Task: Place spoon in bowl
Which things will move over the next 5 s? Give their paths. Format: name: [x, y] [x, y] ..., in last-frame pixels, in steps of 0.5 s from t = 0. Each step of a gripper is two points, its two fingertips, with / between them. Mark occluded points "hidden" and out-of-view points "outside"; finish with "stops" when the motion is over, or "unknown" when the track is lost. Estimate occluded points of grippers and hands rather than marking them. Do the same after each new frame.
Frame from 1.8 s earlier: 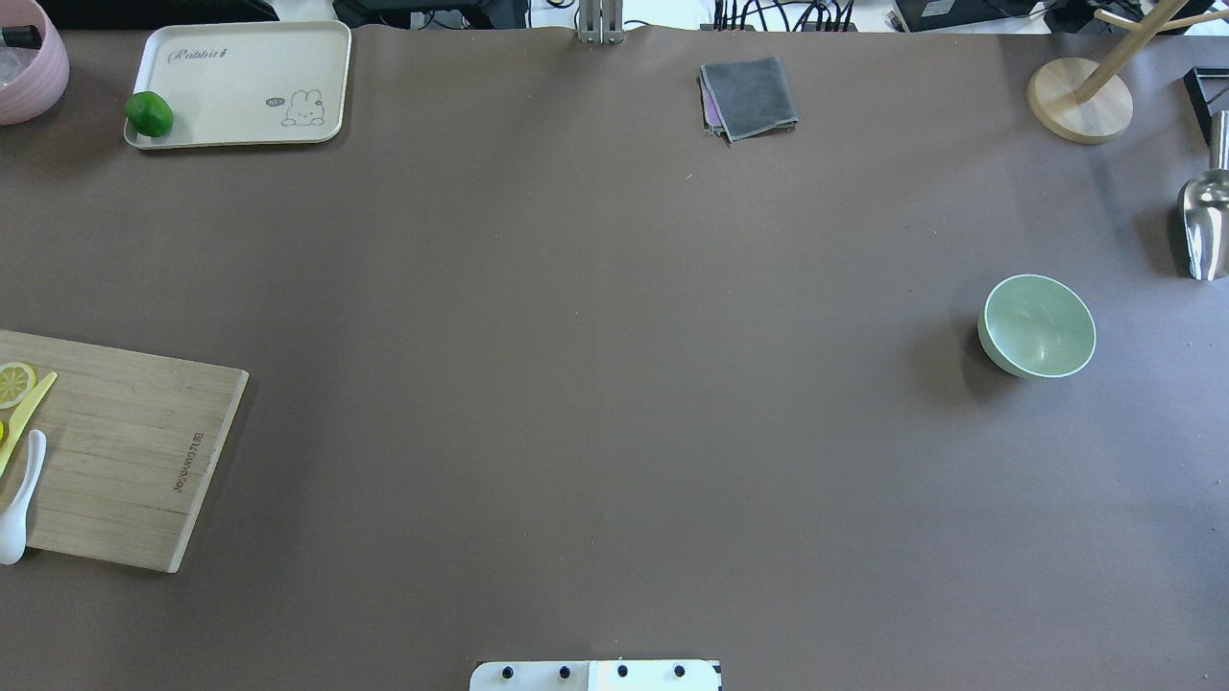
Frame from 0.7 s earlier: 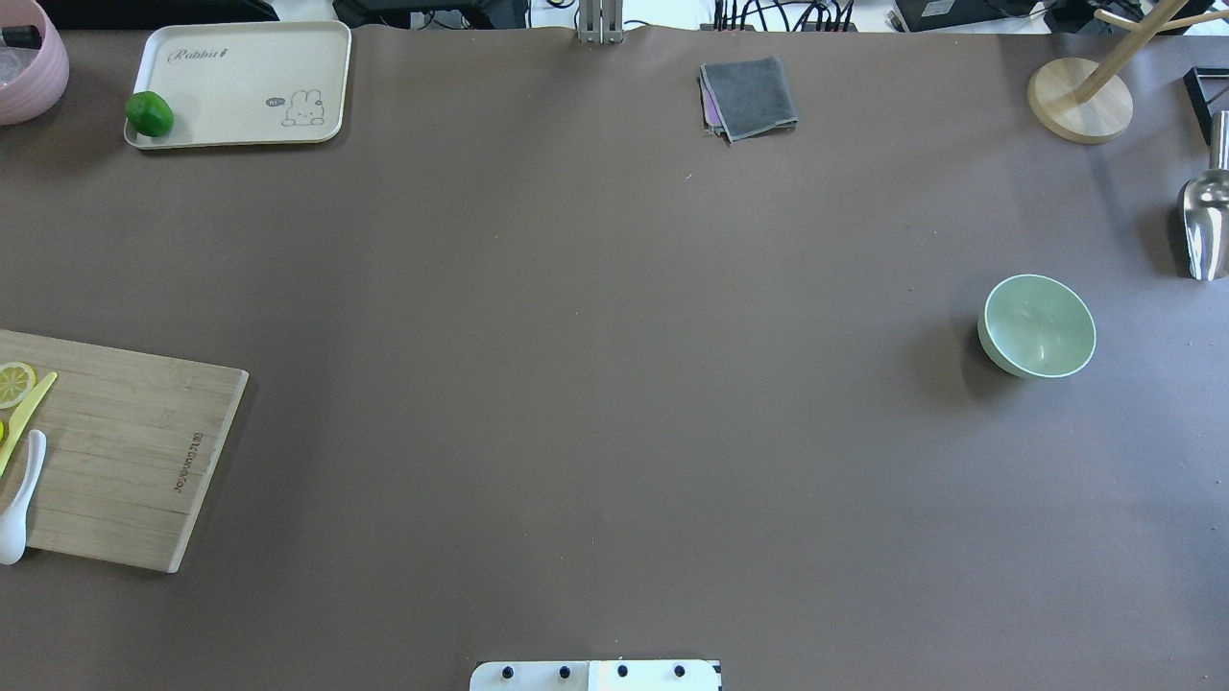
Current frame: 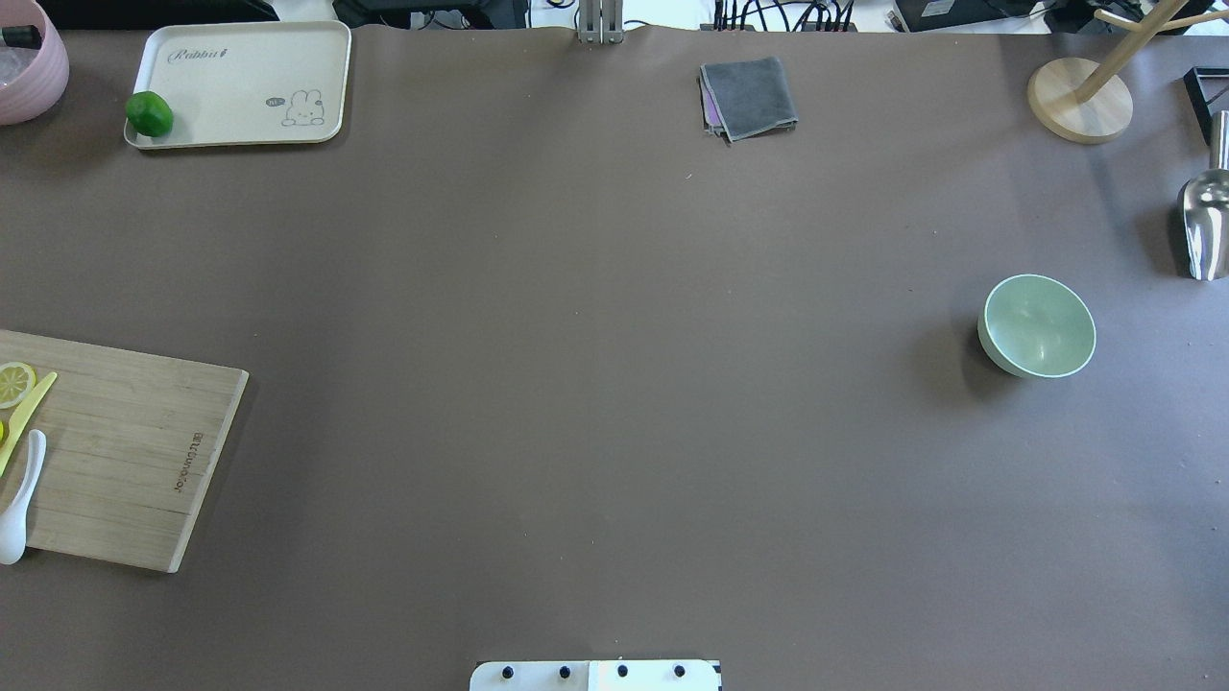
light green bowl: [1037, 326] [1037, 326] [1037, 326] [1037, 326] [1037, 326] [1037, 326] [1037, 326] [1037, 326] [1037, 326] [1037, 326] [1006, 307]
robot's left gripper: outside outside outside outside outside outside outside outside outside outside outside/[5, 164]
robot's right gripper: outside outside outside outside outside outside [1144, 288]/[1208, 281] [1106, 292]/[1164, 283] [1062, 308]/[1118, 300] [1044, 327]/[1093, 320] [1054, 328]/[1059, 327]

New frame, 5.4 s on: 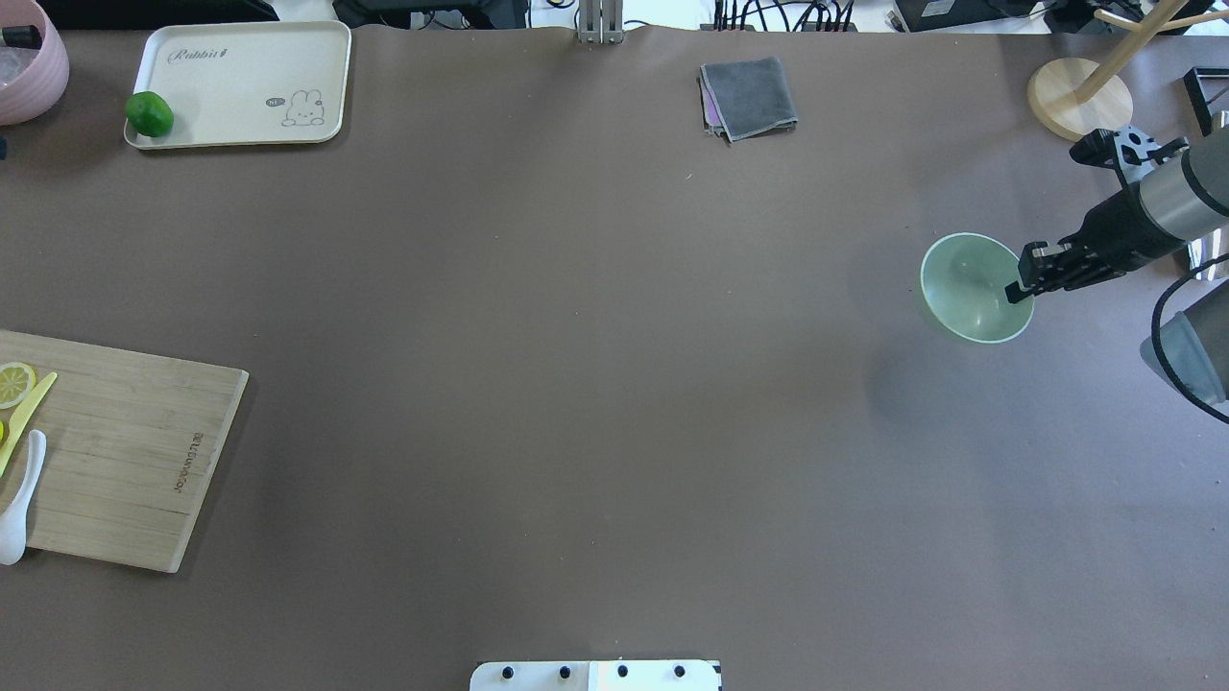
light green bowl: [975, 288] [786, 308] [604, 328] [573, 330] stops
robot's left gripper: outside/[7, 160] outside/[5, 165] outside/[9, 172] outside/[43, 193] [42, 240]/[101, 244] outside/[58, 372] outside outside/[52, 472] [15, 469]/[80, 473] [41, 469]/[73, 471] [47, 469]/[68, 472]
robot's right gripper: [1004, 295]/[1007, 295] [802, 284]/[806, 285] [654, 340]/[658, 341] [621, 343]/[627, 344] [628, 277]/[678, 290] [702, 221]/[770, 237] [740, 233]/[807, 244] [733, 249]/[800, 258] [729, 254]/[796, 262] stops

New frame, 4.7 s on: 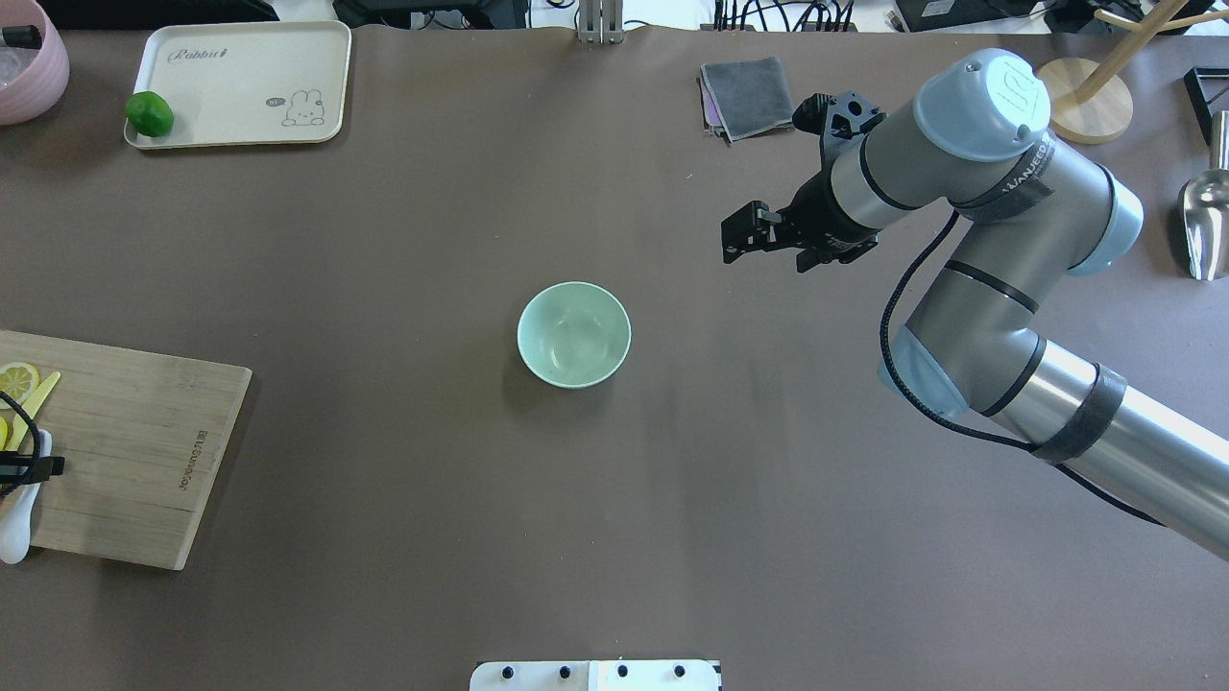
white soup spoon: [23, 507] [24, 508] [25, 509] [25, 509] [27, 508] [28, 499] [66, 444] [246, 306] [444, 295] [578, 284] [555, 290]
robot's left gripper: [44, 468]/[69, 471] [45, 470]/[66, 472] [43, 469]/[61, 472] [42, 467]/[65, 470] [49, 467]/[62, 469] [51, 460]/[63, 462] [71, 412]/[82, 412] [253, 269]/[262, 266] [476, 236]/[487, 232] [570, 246]/[582, 244] [549, 250]/[562, 248]
robot's right gripper: [727, 256]/[795, 264] [724, 258]/[792, 267] [719, 264]/[787, 272] [716, 268]/[784, 276] [716, 269]/[783, 277] [714, 268]/[781, 277] [716, 266]/[784, 274] [802, 236]/[869, 245] [1004, 220]/[1067, 212] [1113, 241]/[1178, 227] [1155, 239]/[1224, 229]

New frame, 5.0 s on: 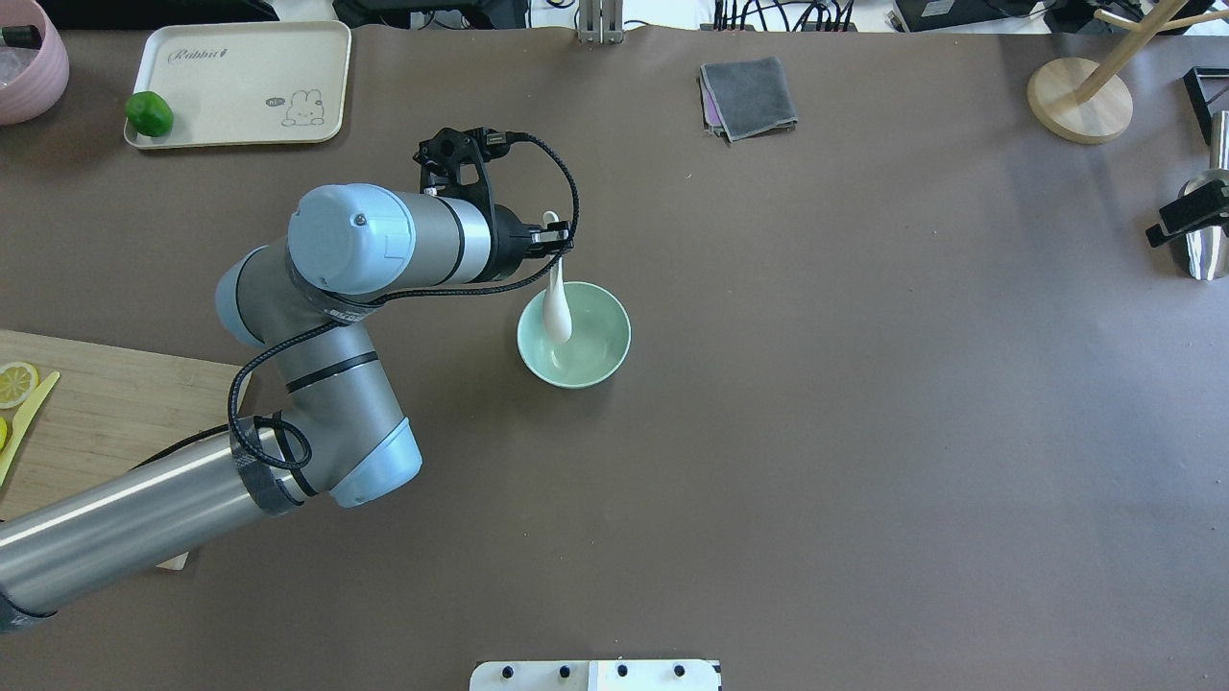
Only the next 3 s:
white soup spoon: [555, 290] [576, 321] stops
robot's left gripper: [550, 250]/[563, 248] [465, 220]/[526, 212] [203, 176]/[278, 199] outside outside outside outside
robot's right gripper: [1154, 239]/[1224, 229] [1199, 255]/outside outside outside outside outside outside

